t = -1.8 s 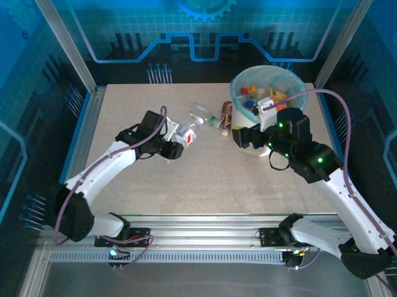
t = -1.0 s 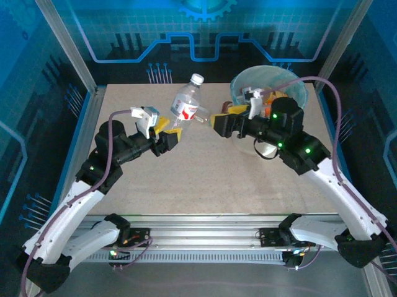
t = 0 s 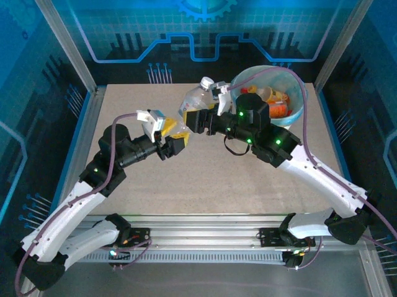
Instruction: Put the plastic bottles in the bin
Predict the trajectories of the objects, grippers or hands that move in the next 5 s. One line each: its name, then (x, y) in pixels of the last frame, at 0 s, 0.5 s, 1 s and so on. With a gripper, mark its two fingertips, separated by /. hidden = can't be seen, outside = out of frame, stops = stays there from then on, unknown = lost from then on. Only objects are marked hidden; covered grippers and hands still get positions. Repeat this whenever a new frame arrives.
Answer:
clear bottle with red and white label: (193, 106) (224, 95) (256, 84) (258, 91) (260, 94) (262, 94) (265, 94) (266, 93) (269, 96) stops
robot's left gripper: (177, 122)/(188, 133) (167, 117)/(186, 134) (165, 118)/(184, 134) (163, 120)/(183, 136) (164, 120)/(184, 136) (164, 120)/(184, 135) (163, 121)/(183, 136) (163, 123)/(184, 136) (165, 120)/(186, 130) (169, 108)/(190, 106) (183, 115)/(200, 106)
robot's right gripper: (186, 113)/(198, 109) (212, 97)/(226, 91) (248, 78)/(266, 70) (254, 94)/(270, 84) (261, 97)/(283, 84) (253, 95)/(276, 83) (263, 96)/(279, 91) (263, 99)/(280, 96) (263, 95)/(286, 93) (246, 104)/(268, 99) (239, 110)/(260, 104)

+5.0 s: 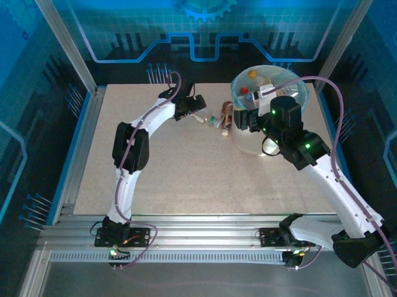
clear bottle with green label: (204, 116) (204, 117) (204, 118) (199, 118) (212, 121) (222, 123) (226, 123) (239, 116) (263, 100) (287, 84) (291, 88)
robot's left gripper: (183, 114)/(200, 106) (189, 114)/(204, 105) (194, 117)/(205, 110) (190, 114)/(201, 109) (213, 96)/(227, 104) (223, 115)/(233, 132) (226, 115)/(235, 135) (227, 116)/(235, 136) (221, 103)/(238, 130) (219, 100)/(237, 128) (206, 98)/(228, 123)
robot's right gripper: (239, 110)/(260, 104) (238, 113)/(260, 107) (240, 113)/(262, 107) (239, 114)/(260, 107) (232, 116)/(250, 103) (231, 122)/(247, 104) (225, 127)/(240, 109) (222, 127)/(230, 115) (234, 106)/(246, 96) (275, 82)/(294, 74) (276, 93)/(293, 88)

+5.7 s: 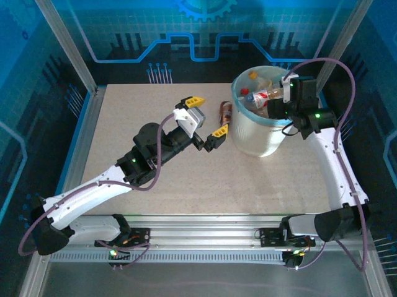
brown coffee bottle: (226, 118) (226, 118) (226, 118) (226, 118) (226, 118) (226, 118) (226, 118) (218, 116) (216, 116) (206, 98) (196, 83)
robot's left gripper: (205, 101)/(226, 124) (205, 103)/(226, 125) (204, 103)/(225, 125) (182, 98)/(205, 106) (198, 113)/(218, 115) (209, 118)/(227, 119) (212, 123)/(228, 123) (211, 121)/(225, 121) (210, 121)/(219, 121) (201, 104)/(210, 104) (191, 91)/(200, 92)
robot's right gripper: (274, 105)/(295, 102) (282, 96)/(297, 95) (284, 101)/(293, 101) (277, 96)/(299, 97) (276, 88)/(301, 87) (274, 89)/(298, 87) (271, 90)/(296, 86) (269, 90)/(293, 86) (266, 90)/(290, 86) (270, 86)/(294, 82) (271, 91)/(296, 86)

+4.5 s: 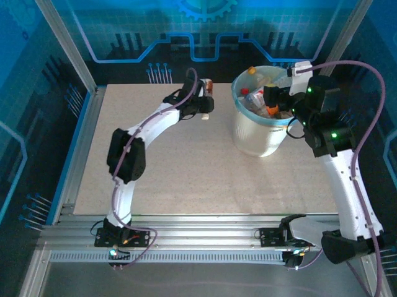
brown coffee bottle: (206, 98) (196, 83) (218, 83) (238, 103) (238, 107) (239, 111) (245, 108) (252, 102) (259, 96) (268, 99) (277, 104)
robot's left gripper: (201, 105)/(210, 105) (191, 91)/(200, 92) (215, 92)/(223, 97) (234, 109)/(239, 118) (237, 115)/(240, 125) (237, 116)/(240, 127) (237, 120)/(240, 131) (238, 124)/(240, 135) (227, 105)/(239, 133) (220, 101)/(235, 128) (217, 101)/(233, 127)
robot's right gripper: (269, 86)/(294, 82) (272, 91)/(296, 86) (257, 106)/(276, 91) (260, 124)/(280, 98) (257, 128)/(275, 100) (252, 128)/(270, 99) (241, 117)/(252, 90) (237, 120)/(242, 102) (247, 104)/(257, 89) (265, 76)/(281, 68) (265, 95)/(288, 89)

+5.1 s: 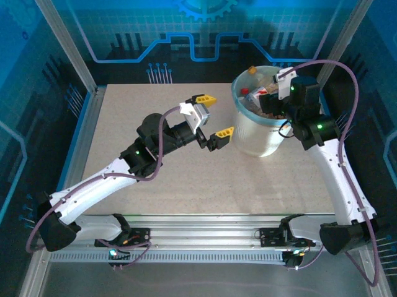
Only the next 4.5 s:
clear bottle with red and white label: (266, 92) (266, 91) (266, 90) (266, 90) (266, 90) (266, 90) (266, 90) (264, 88) (262, 85) (261, 80)
clear bottle with green label: hidden hidden hidden hidden (295, 101) (295, 101) (295, 101) (292, 97) (289, 93) (289, 87)
brown coffee bottle: (279, 105) (281, 108) (284, 110) (285, 110) (286, 110) (286, 110) (286, 110) (282, 107) (278, 103) (278, 98)
white bin with blue liner: (267, 110) (267, 110) (267, 110) (267, 110) (267, 110) (267, 110) (267, 110) (264, 107) (262, 103) (262, 100)
robot's left gripper: (216, 101)/(233, 126) (212, 100)/(230, 123) (174, 101)/(198, 107) (136, 114)/(162, 112) (117, 150)/(141, 147) (115, 156)/(138, 151) (125, 148)/(146, 147) (130, 144)/(150, 145) (128, 138)/(148, 137) (130, 138)/(150, 138)
robot's right gripper: (266, 95)/(289, 89) (270, 93)/(285, 91) (271, 100)/(287, 99) (283, 99)/(308, 99) (276, 151)/(298, 151) (269, 153)/(289, 153) (266, 149)/(285, 148) (261, 144)/(279, 141) (255, 139)/(275, 137) (259, 138)/(280, 137)

